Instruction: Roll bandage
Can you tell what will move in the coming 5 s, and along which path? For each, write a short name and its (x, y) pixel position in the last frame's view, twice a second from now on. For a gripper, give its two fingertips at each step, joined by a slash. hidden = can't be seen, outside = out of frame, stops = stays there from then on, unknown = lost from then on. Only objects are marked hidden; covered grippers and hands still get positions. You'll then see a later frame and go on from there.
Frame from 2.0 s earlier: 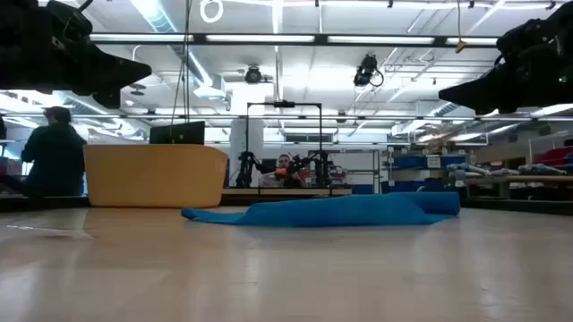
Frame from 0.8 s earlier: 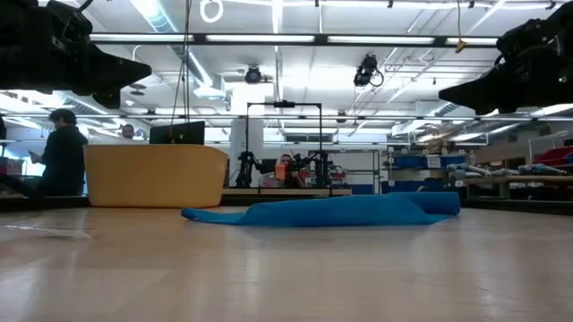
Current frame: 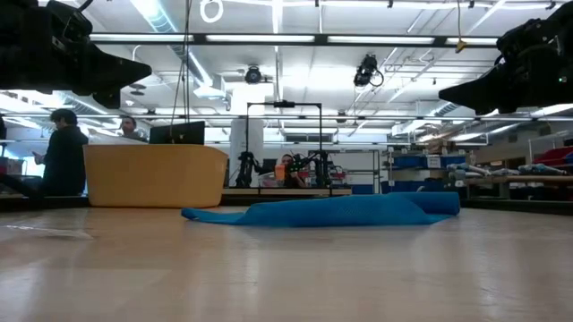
robot's left gripper: (150, 71)/(149, 70) (150, 71)/(149, 70) (150, 71)/(149, 70) (150, 71)/(149, 70) (151, 72)/(150, 71) (151, 71)/(150, 70) (151, 69)/(151, 68) (151, 85)/(150, 85) (153, 111)/(153, 110) (154, 123)/(153, 122) (157, 114)/(156, 114)
robot's right gripper: (438, 97)/(438, 97) (438, 75)/(438, 75) (460, 15)/(459, 16) (442, 42)/(442, 42) (424, 56)/(423, 58) (407, 71)/(403, 75) (312, 113)/(310, 121) (248, 177)/(252, 181) (239, 210)/(245, 211) (234, 209)/(240, 212) (239, 210)/(243, 212)

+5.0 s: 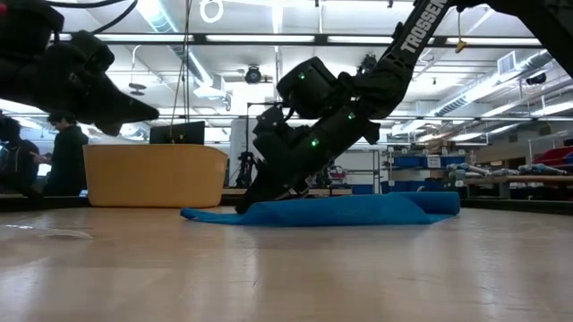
blue bandage roll: (338, 210) (332, 209) (295, 184) (311, 202) (303, 240) stops
robot's left gripper: (157, 114)/(156, 114) (159, 109)/(158, 109) (160, 107)/(160, 106) (160, 107)/(160, 107) (157, 104)/(155, 102) (156, 103)/(155, 101) (157, 103)/(155, 101) (160, 96)/(159, 93) stops
robot's right gripper: (239, 210)/(243, 212) (239, 182)/(239, 182) (244, 111)/(244, 111) (321, 114)/(316, 121) (334, 181)/(333, 179) (454, 172)/(455, 170) (448, 189)/(454, 191) (434, 190)/(452, 195) (421, 185)/(438, 192) (427, 189)/(445, 195) (413, 188)/(432, 194)

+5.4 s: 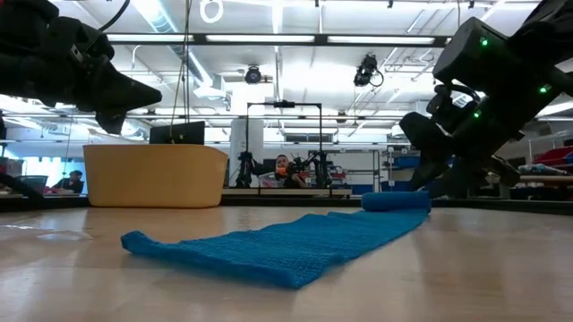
blue bandage roll: (300, 239) (300, 239) (300, 239) (300, 238) (303, 236) (309, 235) (317, 230) stops
robot's left gripper: (160, 98)/(159, 96) (160, 98)/(159, 96) (160, 98)/(159, 96) (160, 98)/(159, 96) (160, 99)/(159, 96) (161, 112)/(161, 110) (168, 90)/(168, 88) (175, 96)/(172, 84) (181, 107)/(176, 95) (251, 148)/(251, 146) (301, 194)/(302, 192)
robot's right gripper: (410, 189)/(428, 196) (417, 192)/(435, 198) (409, 191)/(425, 199) (400, 189)/(415, 196) (392, 191)/(403, 194) (367, 202)/(371, 203) (349, 160)/(349, 160) (331, 117)/(331, 117) (357, 144)/(360, 146) (392, 176)/(396, 178) (396, 184)/(398, 184)

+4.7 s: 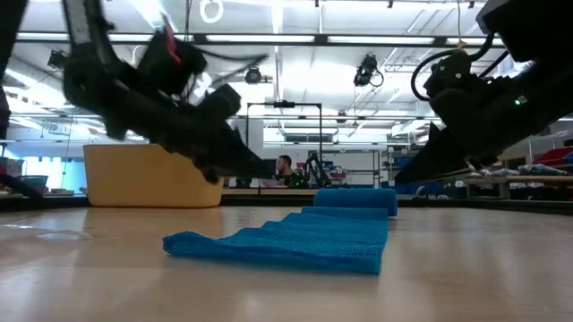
blue bandage roll: (318, 233) (318, 233) (318, 233) (319, 233) (323, 231) (325, 226) (328, 221) (330, 206) (335, 155) (340, 104) (351, 102)
robot's left gripper: (273, 175)/(273, 175) (314, 195)/(315, 191) (310, 200)/(316, 193) (308, 197)/(315, 193) (325, 207)/(332, 204) (342, 183)/(346, 176) (347, 170)/(348, 169) (335, 103)/(335, 102) outside outside outside
robot's right gripper: (396, 180)/(398, 181) (398, 187)/(399, 187) (402, 191)/(404, 191) (404, 191)/(406, 192) (399, 200)/(401, 200) (401, 203)/(403, 202) (397, 198)/(398, 197) (399, 117)/(399, 124) (400, 20)/(399, 38) (340, 29)/(346, 43) (344, 83)/(344, 83)

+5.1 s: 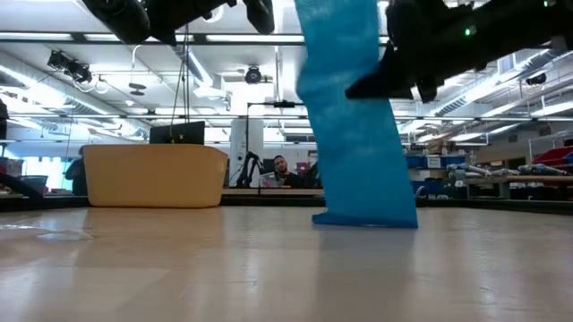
blue bandage roll: (353, 101) (355, 98) (332, 99) (302, 100) (288, 102) (287, 104) (294, 107) (301, 110) (299, 62) (276, 60) (268, 60)
robot's left gripper: outside outside outside outside outside outside outside (268, 27)/(268, 26) (261, 58)/(261, 57) (236, 108)/(236, 108) (229, 117)/(229, 117)
robot's right gripper: (348, 96)/(348, 96) (350, 100)/(351, 102) (358, 65)/(360, 73) (351, 113)/(348, 108) (337, 202)/(334, 190) (321, 203)/(318, 197) (316, 226)/(315, 224) (343, 133)/(342, 133) outside outside outside

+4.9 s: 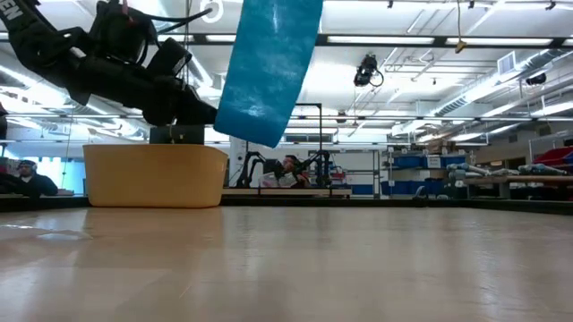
blue bandage roll: (269, 61) (261, 55) (253, 32) (260, 6) (276, 13) (276, 20) (267, 32) (224, 81) (208, 71) (219, 55) (225, 48)
robot's left gripper: (229, 118)/(229, 118) (227, 109)/(227, 109) (218, 55)/(217, 55) outside outside outside outside outside outside outside outside
robot's right gripper: outside outside outside outside (295, 54)/(295, 54) (293, 62)/(297, 63) (294, 67)/(300, 70) (302, 79)/(303, 87) (295, 34)/(289, 53) (281, 13)/(274, 44) (227, 51)/(229, 73)

